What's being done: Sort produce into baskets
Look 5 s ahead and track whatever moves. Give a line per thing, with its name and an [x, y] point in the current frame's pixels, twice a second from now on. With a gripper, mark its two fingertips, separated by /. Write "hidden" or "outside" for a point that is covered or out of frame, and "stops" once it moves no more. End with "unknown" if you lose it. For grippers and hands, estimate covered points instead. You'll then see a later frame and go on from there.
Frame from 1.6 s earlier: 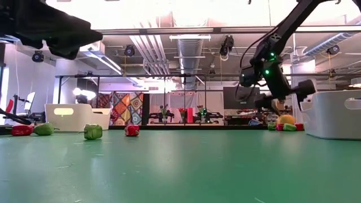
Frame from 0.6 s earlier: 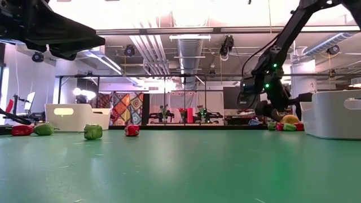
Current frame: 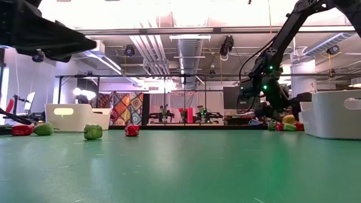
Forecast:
yellow mango: [289, 121] [244, 122] [199, 123] [181, 124] [181, 124] [166, 105] [151, 85] [130, 71] [89, 77] [76, 94] [70, 104]
robot's left gripper: [93, 44]/[84, 39] [79, 7]/outside outside [127, 40]/[124, 30] [160, 88]/[163, 82] [184, 120]/[186, 120] [193, 133]/[196, 133] [135, 87]/[138, 80] [78, 85]/[87, 85] [68, 106]/[76, 108] [63, 115]/[71, 118]
robot's right gripper: [284, 121]/[297, 119] [232, 93]/[243, 90] [194, 124]/[203, 121] [181, 122]/[192, 117] [198, 89]/[209, 88] [218, 72]/[227, 77] [221, 75]/[226, 74] [228, 103]/[231, 98] [233, 102]/[238, 102] [235, 100]/[242, 102] [233, 97]/[240, 101]

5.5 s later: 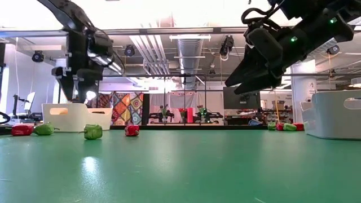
robot's left gripper: [71, 100]/[82, 103] [74, 80]/[87, 80] [99, 69]/[102, 55] [95, 77]/[95, 62] [87, 115]/[101, 110] [88, 135]/[102, 135] [93, 127]/[96, 128] outside outside outside [24, 30]/[11, 27]
robot's right gripper: [225, 85]/[233, 93] [224, 84]/[233, 91] [224, 84]/[233, 92] [222, 80]/[231, 89] [216, 66]/[226, 85] [218, 67]/[228, 86] [218, 68]/[228, 86] [214, 60]/[224, 80] [208, 41]/[217, 67] [208, 42]/[217, 67] [200, 9]/[204, 40]

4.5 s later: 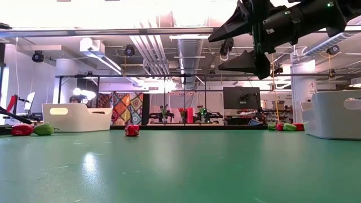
green pepper: [44, 130] [44, 130] [46, 128] [57, 119] [67, 111] [74, 105] hidden hidden hidden hidden hidden
robot's left gripper: outside [24, 30]/[11, 27] [58, 97]/[53, 104] [40, 128]/[38, 136] [49, 132]/[51, 135] [53, 57]/[52, 53] outside outside outside [86, 31]/[82, 32] [177, 57]/[180, 57]
robot's right gripper: [208, 42]/[217, 67] [200, 9]/[204, 40] outside/[207, 35] outside/[210, 35] outside/[210, 35] [214, 1]/[211, 39] outside/[208, 31] outside/[208, 28] [240, 43]/[247, 48] [263, 92]/[279, 87] [257, 121]/[276, 120]

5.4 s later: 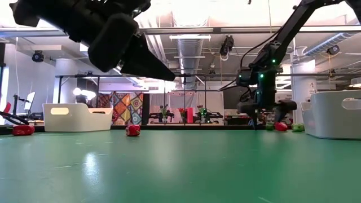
green pepper: [270, 126] [264, 125] [233, 110] [206, 111] [202, 121] [203, 128] [204, 135] [134, 71] [55, 13] hidden hidden
robot's left gripper: [171, 76]/[173, 78] [175, 70]/[177, 72] [141, 75]/[140, 76] [135, 62]/[130, 52] [162, 89]/[158, 82] [190, 114]/[190, 113] [204, 140]/[207, 147] [199, 131]/[199, 132] [40, 11]/[29, 2] outside outside
robot's right gripper: [257, 130]/[275, 129] [262, 129]/[268, 129] [232, 114]/[234, 114] [202, 108]/[203, 109] [205, 136]/[205, 135] [224, 122]/[219, 121] [233, 84]/[223, 93] [234, 78]/[226, 86] [233, 82]/[226, 87] [225, 77]/[220, 84] [223, 78]/[219, 85]

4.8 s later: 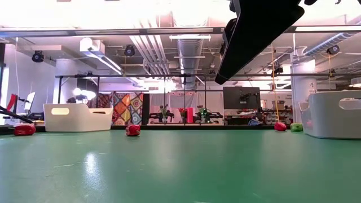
green pepper: [297, 127] [297, 127] [297, 127] [297, 127] [297, 127] [296, 127] [294, 127] [287, 123] [249, 116] [221, 114] [218, 124]
robot's left gripper: outside outside outside [152, 12]/[150, 4] [152, 61]/[151, 59] [155, 53]/[155, 50] [157, 50]/[157, 47] stops
robot's right gripper: [225, 77]/[219, 84] [223, 63]/[219, 71] [236, 64]/[245, 67] [263, 90]/[274, 85] [286, 109]/[297, 103] [291, 128]/[305, 124] [291, 131]/[300, 129] [286, 129]/[292, 128] [236, 119]/[241, 119] [227, 120]/[231, 121] [222, 133]/[227, 134]

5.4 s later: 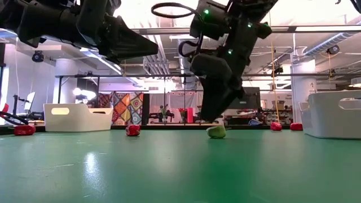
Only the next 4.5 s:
robot's right gripper: [203, 121]/[209, 123] [228, 127]/[231, 126] [202, 119]/[205, 118] [259, 98]/[263, 94] [283, 116]/[287, 113] [288, 118]/[294, 116] [296, 118]/[302, 116] [293, 128]/[302, 126] [287, 124]/[300, 121] [280, 124]/[292, 120]

